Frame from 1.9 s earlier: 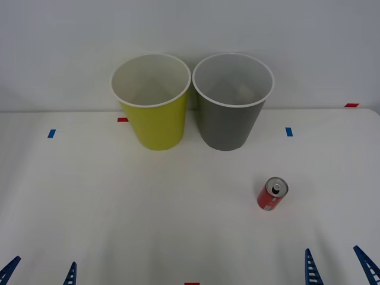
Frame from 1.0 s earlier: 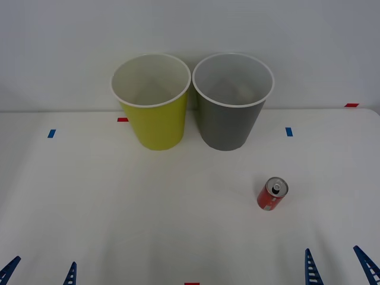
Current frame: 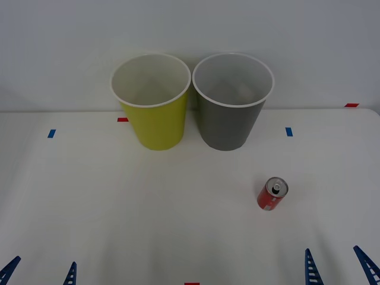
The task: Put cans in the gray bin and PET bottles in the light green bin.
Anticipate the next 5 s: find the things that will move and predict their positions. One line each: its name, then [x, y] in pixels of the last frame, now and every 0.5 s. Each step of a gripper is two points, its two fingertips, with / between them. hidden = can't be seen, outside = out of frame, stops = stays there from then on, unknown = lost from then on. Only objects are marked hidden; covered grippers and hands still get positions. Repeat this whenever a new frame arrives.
robot's right gripper: [311, 251]/[354, 248] [310, 251]/[354, 248] [306, 258]/[348, 256] [301, 258]/[348, 252] [287, 258]/[333, 249] [274, 240]/[316, 232] [264, 219]/[304, 212] [258, 202]/[295, 197] [254, 191]/[290, 186] [252, 185]/[288, 181] [254, 182]/[289, 179]

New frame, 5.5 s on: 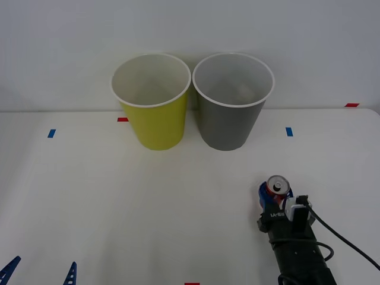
red soda can: [274, 192] [276, 192] [280, 179] [269, 153] [264, 126] [260, 88] [259, 52] [258, 40] [254, 37] [245, 65] [237, 93]
robot's right gripper: [269, 180]/[272, 180] [272, 179]/[272, 179] [275, 164]/[275, 164] [262, 139]/[263, 139] [257, 107]/[258, 107] [252, 73]/[252, 73] [252, 35]/[253, 35] [248, 25]/[249, 25] [248, 19]/[249, 19] [245, 13]/[246, 13] [240, 13]/[252, 12]

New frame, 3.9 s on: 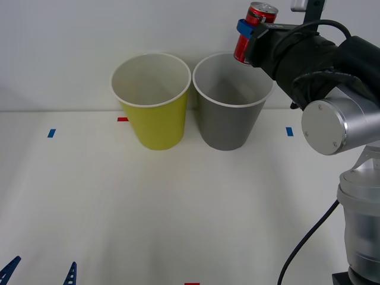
red soda can: [255, 33] [247, 61] [238, 89] [231, 112] hidden hidden hidden hidden hidden hidden hidden
robot's right gripper: [248, 19]/[248, 19] [245, 13]/[246, 13] [242, 13]/[249, 12] [233, 7]/[261, 5] [262, 34]/[293, 29] [290, 79]/[322, 76] [293, 82]/[323, 81] [304, 131]/[333, 128] [325, 180]/[358, 178] [336, 224]/[372, 224] [342, 242]/outside

